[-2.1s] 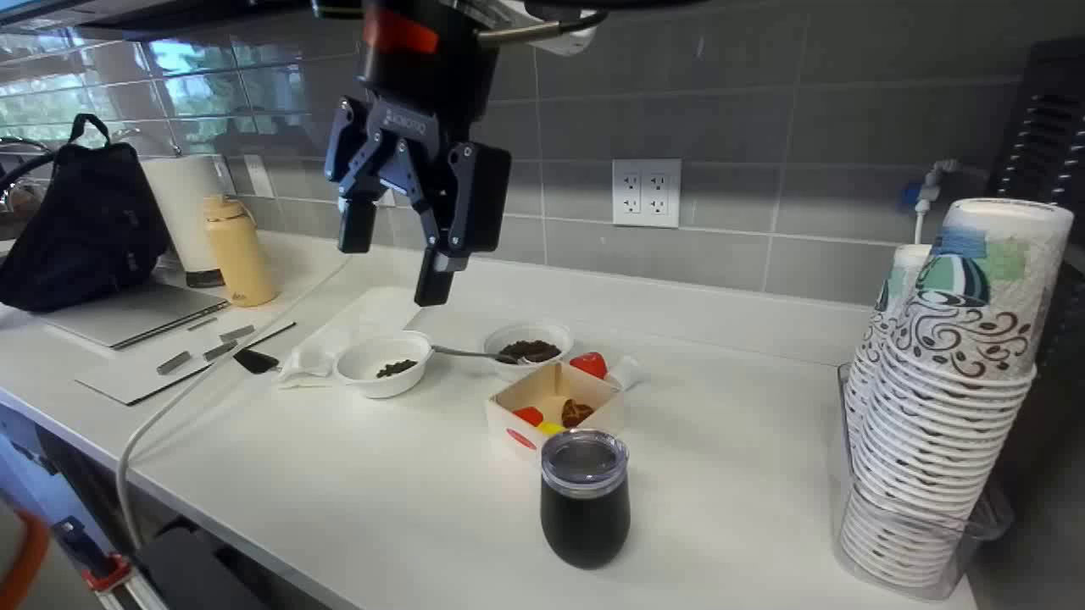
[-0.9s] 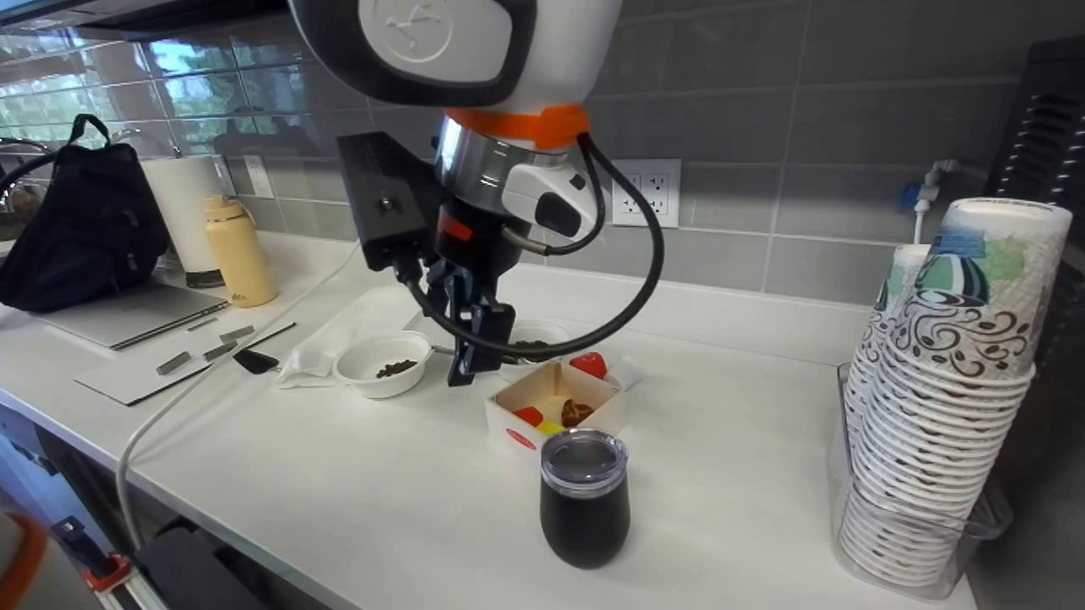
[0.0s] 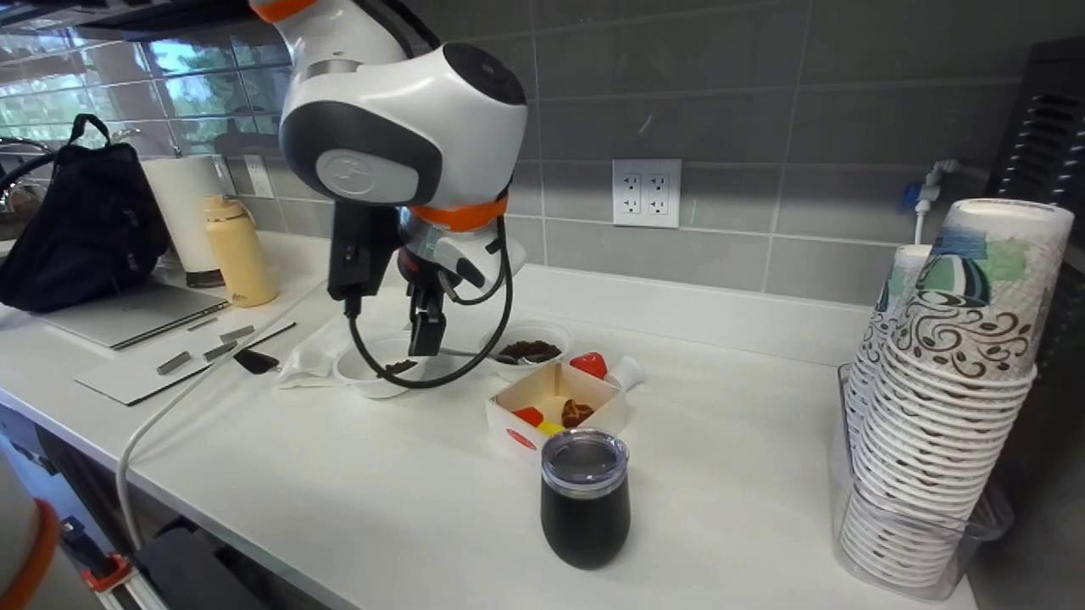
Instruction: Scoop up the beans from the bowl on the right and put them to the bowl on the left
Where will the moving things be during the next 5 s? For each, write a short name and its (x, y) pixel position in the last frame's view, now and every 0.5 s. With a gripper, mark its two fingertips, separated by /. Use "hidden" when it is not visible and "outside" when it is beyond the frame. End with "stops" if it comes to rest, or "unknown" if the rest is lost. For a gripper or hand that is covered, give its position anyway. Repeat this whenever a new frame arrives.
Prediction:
metal spoon: (483, 354) (483, 354) (483, 354) (483, 354) (483, 354) (483, 354) (485, 353) (489, 351) (498, 345) (502, 349) (506, 351)
gripper: (417, 353)/(413, 299) (414, 375)/(416, 319) (432, 382)/(430, 328) (441, 390)/(437, 337) (452, 375)/(449, 350) (454, 363)/(454, 361) (454, 366)/(454, 364) (453, 370)/(452, 367) (465, 356)/(464, 353) (469, 368)/(468, 365) (478, 368)/(477, 366)

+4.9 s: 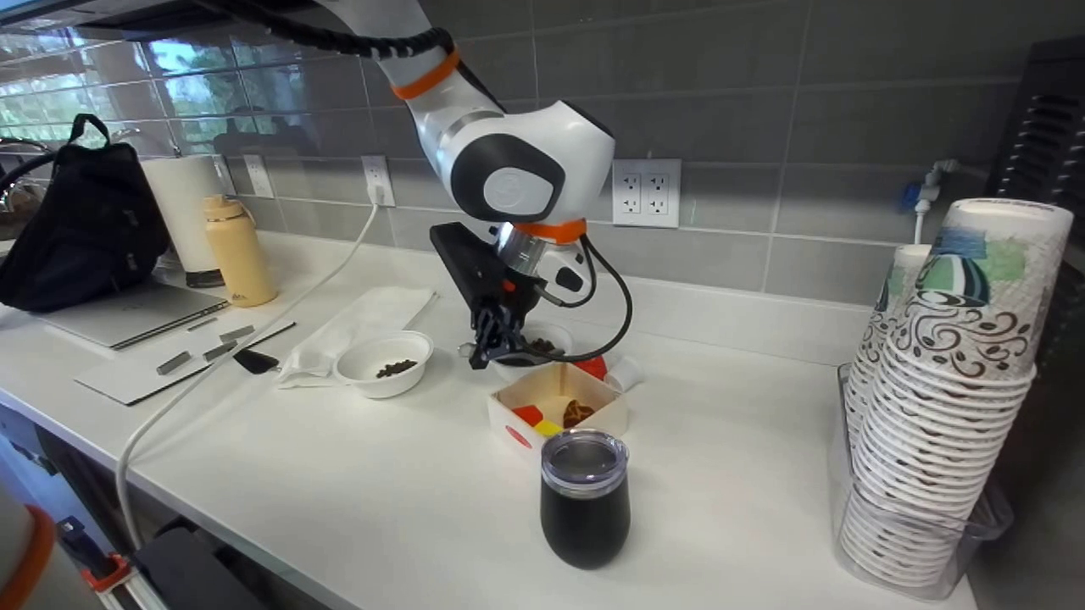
metal spoon: (507, 351) (504, 351) (499, 349) (492, 345) (486, 344) (493, 343) (498, 343) (500, 343) (496, 344) (448, 343) (401, 343)
gripper: (478, 368)/(477, 366) (473, 371)/(471, 370) (469, 369)/(467, 367) (456, 357)/(455, 355) (445, 356)/(445, 353) (452, 347)/(452, 344) (462, 347)/(462, 345) (463, 349)/(462, 346) (460, 340)/(460, 337) (425, 339)/(425, 336) (369, 339)/(368, 336)

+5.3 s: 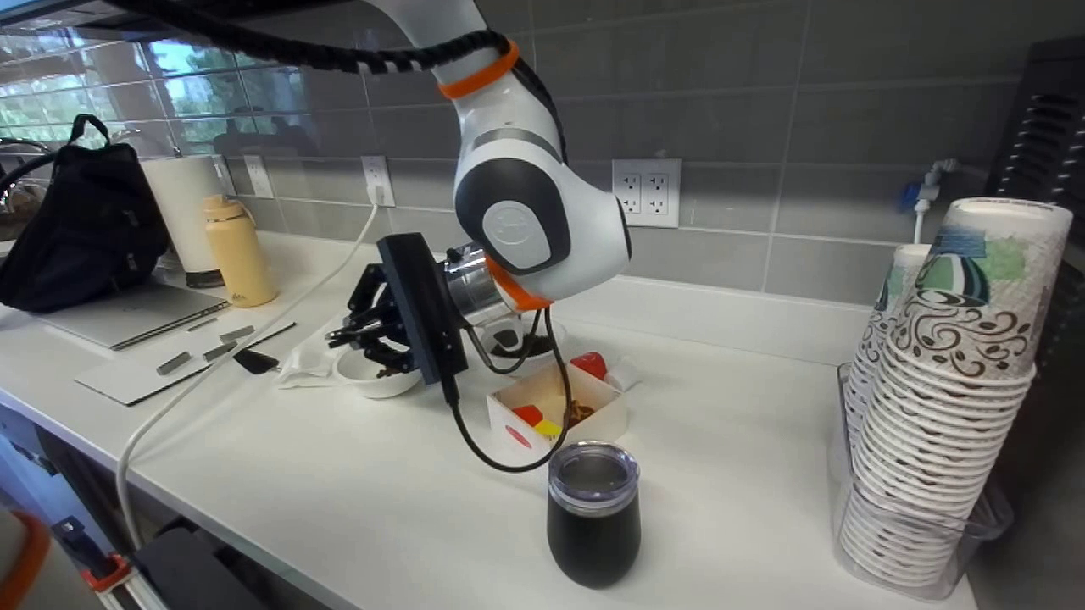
metal spoon: (376, 342) (346, 349) (355, 352) (367, 352) (375, 351) (382, 346) (389, 332) (416, 327) (456, 330) (488, 341) (508, 348)
gripper: (333, 345)/(332, 342) (300, 355)/(298, 352) (312, 372)/(310, 369) (333, 378)/(331, 376) (343, 382)/(341, 380) (362, 380)/(360, 378) (352, 368)/(350, 367) (386, 343)/(384, 341) (423, 353)/(421, 351) (456, 357)/(455, 355) (475, 368)/(473, 366)

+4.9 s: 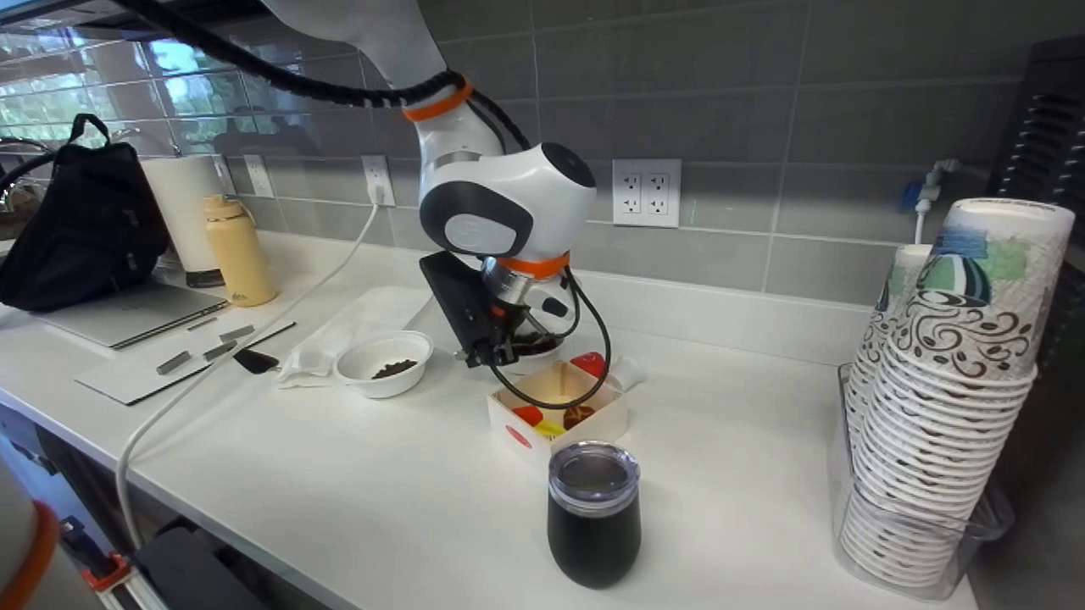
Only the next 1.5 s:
gripper: (472, 365)/(471, 363) (483, 375)/(477, 363) (497, 375)/(478, 338) (502, 352)/(475, 310)

